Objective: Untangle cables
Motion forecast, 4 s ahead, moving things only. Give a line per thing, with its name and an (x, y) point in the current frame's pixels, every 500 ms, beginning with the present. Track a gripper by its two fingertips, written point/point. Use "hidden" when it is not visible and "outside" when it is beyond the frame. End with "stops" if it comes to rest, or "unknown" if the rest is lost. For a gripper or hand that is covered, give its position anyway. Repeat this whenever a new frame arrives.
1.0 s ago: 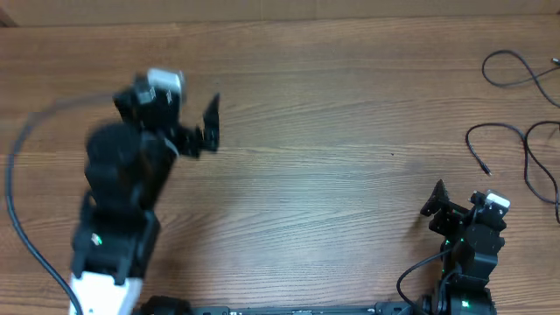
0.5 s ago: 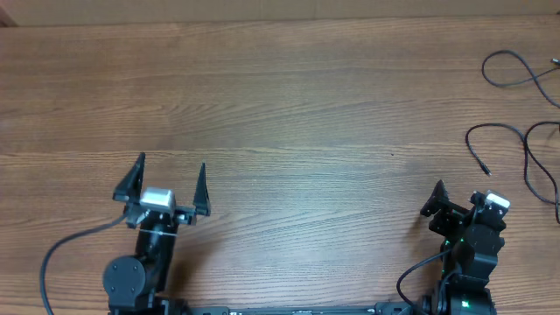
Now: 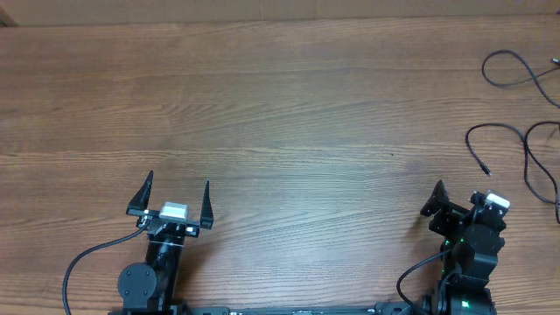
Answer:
robot's left gripper: (154, 173)/(205, 181) (154, 181)/(202, 188) (140, 187)/(188, 183) stops
robot's right gripper: (441, 183)/(481, 203) (441, 183)/(481, 203) (441, 183)/(481, 203) (441, 183)/(481, 203) (440, 183)/(480, 203) (427, 174)/(471, 185) (418, 175)/(464, 181) stops

